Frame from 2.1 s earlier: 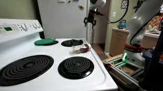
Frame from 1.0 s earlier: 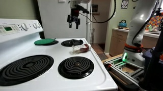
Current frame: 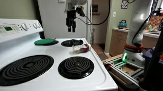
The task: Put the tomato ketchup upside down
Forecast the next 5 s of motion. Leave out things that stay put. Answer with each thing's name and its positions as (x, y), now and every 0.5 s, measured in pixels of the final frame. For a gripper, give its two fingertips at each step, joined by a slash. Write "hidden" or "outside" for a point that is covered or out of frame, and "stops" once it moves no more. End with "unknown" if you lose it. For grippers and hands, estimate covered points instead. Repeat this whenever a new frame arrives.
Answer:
ketchup bottle with white cap: (81, 49) (81, 49) (81, 49) (81, 49) (81, 49) (81, 49) (81, 49) (81, 49) (81, 49) (80, 48) (78, 47)
gripper: (74, 32)/(70, 32) (74, 35)/(75, 35) (76, 39)/(80, 41) (72, 42)/(77, 44) (72, 44)/(76, 46) (74, 47)/(79, 48) (77, 49)/(82, 50) (77, 49)/(82, 50) (73, 50)/(78, 51) (73, 51)/(77, 52) (71, 49)/(74, 51)

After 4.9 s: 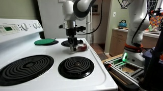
ketchup bottle with white cap: (79, 47) (73, 44) (70, 42) (69, 42) (68, 41) (67, 42) (65, 39) (64, 38) (64, 40) (64, 42) (64, 42)
gripper: (72, 50)/(75, 51) (64, 43)/(67, 45) (62, 39)/(64, 42) (62, 37)/(63, 40) (61, 36)/(62, 39) (61, 35)/(62, 39) (60, 32)/(60, 36) (59, 29)/(59, 32) (59, 34)/(60, 37) (60, 33)/(60, 36) (60, 29)/(61, 30)

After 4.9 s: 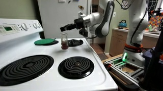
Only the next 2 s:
gripper: (60, 29)/(61, 30) (64, 30)/(66, 30) (70, 28)/(73, 28) (76, 26)/(79, 26) (77, 21)/(80, 20)

